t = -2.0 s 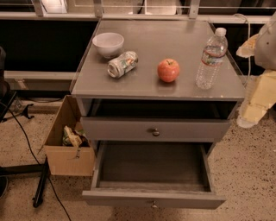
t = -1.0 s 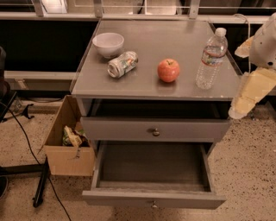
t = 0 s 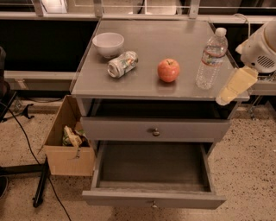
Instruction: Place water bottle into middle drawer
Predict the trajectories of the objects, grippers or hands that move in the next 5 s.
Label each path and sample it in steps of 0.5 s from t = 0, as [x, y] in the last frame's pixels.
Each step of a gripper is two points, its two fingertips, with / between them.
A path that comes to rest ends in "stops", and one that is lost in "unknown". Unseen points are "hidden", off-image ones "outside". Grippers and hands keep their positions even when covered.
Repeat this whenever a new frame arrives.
white gripper with yellow fingers: [220, 102]/[236, 50] [221, 101]/[238, 48] [222, 94]/[242, 43] [222, 87]/[245, 37] [219, 83]/[242, 37] [216, 79]/[240, 37] [212, 79]/[235, 41] [209, 77]/[229, 40] [206, 74]/[223, 40] [202, 73]/[218, 40] [199, 72]/[216, 40]

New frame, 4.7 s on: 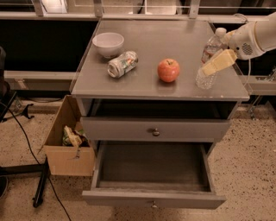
clear plastic water bottle: [212, 60] [212, 59] [211, 58] [211, 58] [211, 57] [216, 56] [221, 55] [225, 57] [226, 64] [221, 74] [215, 89]
white gripper with yellow fingers: [201, 73]/[217, 40] [199, 72]/[215, 41] [198, 68]/[212, 44] [199, 65]/[208, 48] [200, 63]/[207, 50] [205, 63]/[213, 49] [209, 63]/[218, 48] [213, 65]/[222, 50] [215, 73]/[224, 56] [209, 82]/[218, 65] [203, 97]/[212, 81]

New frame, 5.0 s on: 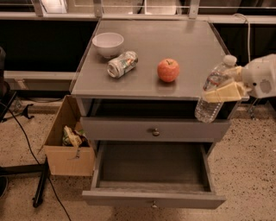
clear plastic water bottle: [215, 89] [209, 102] [203, 112] [199, 119] [198, 123] [195, 133] [191, 142] [188, 150] [185, 154] [182, 159] [179, 164]
white gripper with yellow fingers: [203, 97]/[212, 81] [197, 108]/[205, 93] [191, 119]/[199, 104] [188, 127]/[195, 111] [187, 132]/[194, 115] [184, 141]/[191, 125] [182, 150]/[188, 134] [179, 157]/[184, 141] [177, 161]/[182, 145] [174, 166]/[179, 151] [170, 171]/[175, 155]

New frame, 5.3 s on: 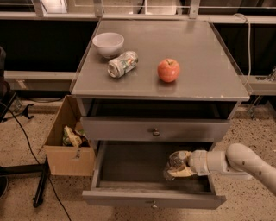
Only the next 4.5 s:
clear plastic water bottle: [176, 165] [174, 166] [172, 168] [172, 169] [171, 170] [171, 170] [171, 170] [171, 170] [171, 171] [170, 172]
white gripper with yellow fingers: [168, 172]/[172, 157] [165, 174]/[169, 159] [163, 175]/[167, 160] [163, 176]/[167, 161] [163, 176]/[167, 161] [163, 176]/[167, 161] [163, 176]/[167, 161] [163, 176]/[167, 161] [166, 183]/[169, 156] [169, 191]/[172, 150]

